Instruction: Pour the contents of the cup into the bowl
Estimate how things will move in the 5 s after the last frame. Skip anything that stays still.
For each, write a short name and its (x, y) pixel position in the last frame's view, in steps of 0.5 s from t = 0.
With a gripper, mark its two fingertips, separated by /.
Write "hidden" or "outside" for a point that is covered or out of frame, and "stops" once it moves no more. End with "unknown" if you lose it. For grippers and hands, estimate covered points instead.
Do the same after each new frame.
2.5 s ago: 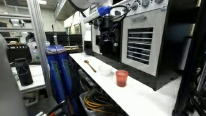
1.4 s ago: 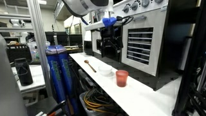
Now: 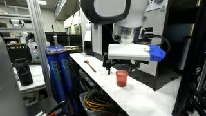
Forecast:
gripper: (129, 74)/(111, 74) (127, 74)/(110, 75) (127, 74)/(110, 75) (124, 73)/(107, 73) (123, 77)/(107, 78) (126, 80)/(109, 80) (125, 81)/(109, 80) (125, 82)/(110, 82) (127, 83)/(113, 83) (127, 82)/(113, 82) (125, 82)/(111, 82)

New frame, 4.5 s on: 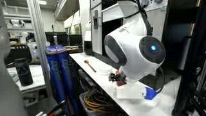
red translucent plastic cup: (122, 78) (120, 78) (120, 78) (120, 78) (121, 78) (120, 76) (119, 71) (116, 67) (113, 64) (110, 61) (109, 60)
gripper: (127, 82)/(113, 82) (125, 82)/(111, 82) (126, 80)/(112, 81) (126, 78)/(116, 79) (126, 78)/(115, 79) (124, 76)/(114, 78) (122, 69)/(113, 73) (120, 66)/(112, 70) (117, 62)/(109, 65) (113, 60)/(105, 62) (112, 57)/(105, 60)

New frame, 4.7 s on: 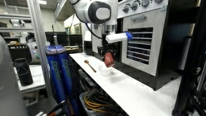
gripper: (113, 58)/(105, 61) (113, 58)/(105, 60) (114, 59)/(107, 62) (113, 61)/(107, 63) (111, 60)/(105, 62) (113, 60)/(107, 62) (112, 59)/(106, 61) (108, 58)/(103, 59) (109, 58)/(103, 58) (111, 58)/(106, 58) (115, 58)/(110, 59)

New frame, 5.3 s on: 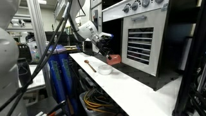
red translucent plastic cup: (114, 59) (113, 59) (111, 58) (109, 58) (108, 57) (106, 53) (102, 47) (100, 39) (99, 33) (96, 31) (91, 33)
gripper: (115, 58)/(111, 59) (115, 57)/(111, 58) (112, 56)/(108, 57) (109, 56)/(106, 57) (110, 56)/(106, 57) (109, 53)/(103, 54) (105, 45)/(99, 47) (103, 36)/(96, 39) (104, 32)/(96, 35) (100, 30)/(92, 32) (96, 33)/(88, 34)

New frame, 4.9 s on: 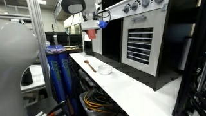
red translucent plastic cup: (91, 32) (93, 38) (94, 43) (94, 47) (95, 49) (95, 49) (95, 49) (94, 50) (92, 51) (92, 52) (93, 54)
gripper: (96, 33)/(88, 34) (98, 38)/(90, 39) (99, 44)/(91, 44) (98, 47)/(91, 47) (99, 49)/(92, 50) (99, 49)/(92, 50) (99, 49)/(92, 50) (98, 49)/(90, 50) (96, 51)/(89, 52) (96, 52)/(89, 53) (97, 54)/(91, 55)

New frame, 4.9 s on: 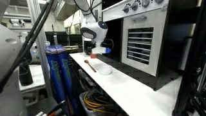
red translucent plastic cup: (93, 53) (93, 55) (93, 57) (93, 59) (93, 58) (94, 59) stops
gripper: (97, 54)/(90, 54) (97, 56)/(90, 57) (96, 57)/(90, 58) (96, 59)/(90, 60) (96, 58)/(90, 59) (97, 58)/(90, 59) (97, 59)/(91, 60) (97, 59)/(91, 60) (98, 59)/(90, 60) (98, 58)/(90, 60) (98, 54)/(90, 56)

